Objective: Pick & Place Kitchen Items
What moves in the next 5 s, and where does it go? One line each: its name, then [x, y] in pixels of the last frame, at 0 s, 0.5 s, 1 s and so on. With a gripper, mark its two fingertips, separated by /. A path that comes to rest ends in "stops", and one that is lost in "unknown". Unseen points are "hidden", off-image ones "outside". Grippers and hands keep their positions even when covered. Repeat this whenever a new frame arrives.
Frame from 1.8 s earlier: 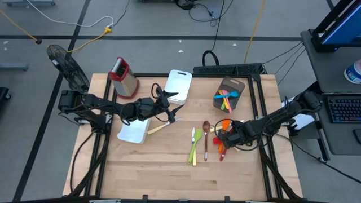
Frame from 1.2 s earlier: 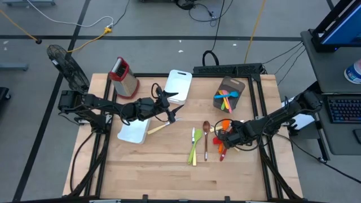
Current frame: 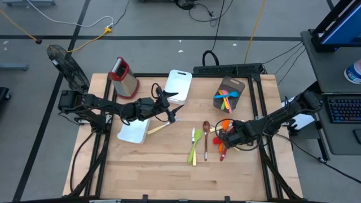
red spoon: [227, 143] [227, 144] [228, 144] [227, 144] [220, 136] [210, 123] [199, 109] [191, 100] [189, 98] [189, 96] [188, 95]
robot's left gripper: [179, 93]/[184, 105] [179, 93]/[184, 105] [179, 93]/[184, 105] [179, 93]/[184, 105] [180, 95]/[185, 106] [181, 97]/[186, 106] [182, 98]/[186, 108] [182, 99]/[186, 108] [182, 99]/[185, 105] [180, 96]/[183, 97] [184, 102]/[185, 103]
robot's right gripper: [230, 139]/[232, 139] [228, 140]/[230, 141] [229, 140]/[229, 141] [227, 141]/[228, 141] [217, 137]/[218, 137] [206, 121]/[206, 121] [198, 107]/[198, 107] [189, 95]/[189, 95] [188, 97]/[188, 97] [187, 92]/[187, 92] [187, 92]/[187, 92]

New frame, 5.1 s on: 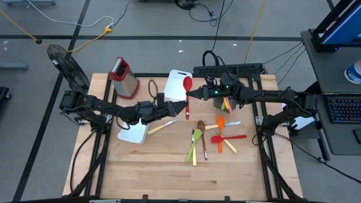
red spoon: [187, 96] [187, 98] [187, 98] [186, 98] [181, 94] [173, 87] [174, 86] [178, 86] stops
robot's left gripper: [186, 101]/[188, 102] [190, 106]/[194, 108] [190, 107]/[193, 108] [191, 108]/[192, 108] [179, 106]/[179, 106] [176, 95]/[177, 95] [183, 94]/[184, 93] [180, 93]/[181, 93] [177, 94]/[178, 93] [178, 92]/[179, 91] [178, 90]/[179, 90]
robot's right gripper: [186, 93]/[186, 93] [186, 95]/[186, 95] [186, 95]/[186, 95] [186, 96]/[186, 96] [189, 106]/[189, 105] [189, 106]/[189, 105] [188, 104]/[188, 103] [192, 104]/[191, 101] stops

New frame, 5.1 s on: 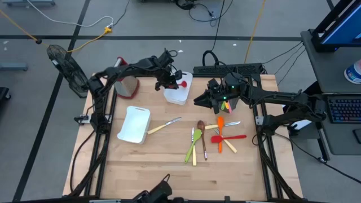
red spoon: [177, 84] [177, 80] [179, 83] [182, 92] stops
robot's left gripper: [177, 89]/[178, 88] [177, 85]/[178, 85] [177, 85]/[181, 84] [175, 93]/[179, 90] [167, 82]/[170, 83] [160, 87]/[164, 90] [178, 114]/[180, 117] [182, 123]/[185, 126] [191, 133]/[193, 137] [196, 138]/[198, 142] [194, 137]/[196, 141]
robot's right gripper: [194, 103]/[194, 101] [194, 103]/[194, 101] [194, 103]/[194, 101] [194, 103]/[194, 101] [196, 108]/[195, 106] [196, 109]/[195, 106] [196, 110]/[195, 107] [196, 110]/[195, 107] [197, 111]/[196, 107] [205, 105]/[204, 102] [210, 105]/[210, 102]

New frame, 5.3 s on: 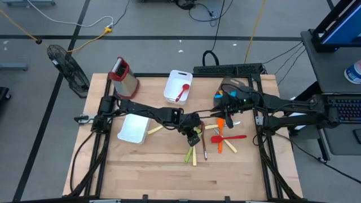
green spoon: [193, 145] [193, 145] [193, 145] [193, 145] [193, 145] [193, 145] [193, 145] [192, 145] [191, 144] [190, 142] [188, 138]
robot's left gripper: [192, 135]/[195, 139] [193, 132]/[195, 136] [191, 126]/[194, 130] [189, 139]/[192, 143] [191, 141]/[195, 144] [191, 144]/[194, 147] [185, 144]/[189, 147] [186, 142]/[189, 146] [186, 143]/[188, 144] [187, 144]/[188, 145] [189, 139]/[189, 139]
robot's right gripper: [211, 114]/[211, 111] [212, 114]/[213, 109] [217, 118]/[217, 110] stops

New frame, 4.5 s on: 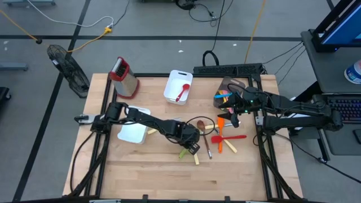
green spoon: [190, 142] [188, 138] [182, 113] [177, 96] [176, 91] [178, 87] [179, 86] [177, 86] stops
robot's left gripper: [187, 144]/[188, 145] [189, 139]/[189, 139] [182, 114]/[182, 114] [177, 97]/[177, 97] [174, 89]/[175, 89] [178, 88]/[178, 88] [176, 89]/[176, 89] [175, 87]/[176, 87] [173, 85]/[178, 84] [171, 76]/[177, 76] [167, 73]/[171, 77]
robot's right gripper: [217, 116]/[218, 108] [217, 116]/[218, 108] [217, 116]/[218, 108] [217, 116]/[218, 108] [217, 116]/[218, 108] [217, 116]/[218, 108] [217, 116]/[218, 108] [217, 116]/[218, 108] [217, 116]/[218, 108] [217, 119]/[217, 111] [210, 124]/[209, 115]

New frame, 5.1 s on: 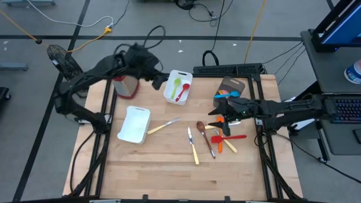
brown wooden spoon: [206, 138] [206, 138] [206, 138] [206, 138] [206, 138] [206, 138] [206, 138] [206, 138] [202, 133] [192, 115] [182, 95]
robot's left gripper: [163, 74]/[168, 79] [150, 89]/[152, 95] [135, 96]/[135, 102] [132, 99]/[133, 105] stops
robot's right gripper: [208, 124]/[208, 115] [199, 126]/[200, 118] [195, 135]/[198, 127] [197, 142]/[202, 136] [201, 142]/[208, 137] [202, 141]/[209, 136] [203, 143]/[210, 138] [207, 141]/[213, 138] [205, 138]/[206, 137] [187, 117]/[187, 117] [181, 91]/[181, 91]

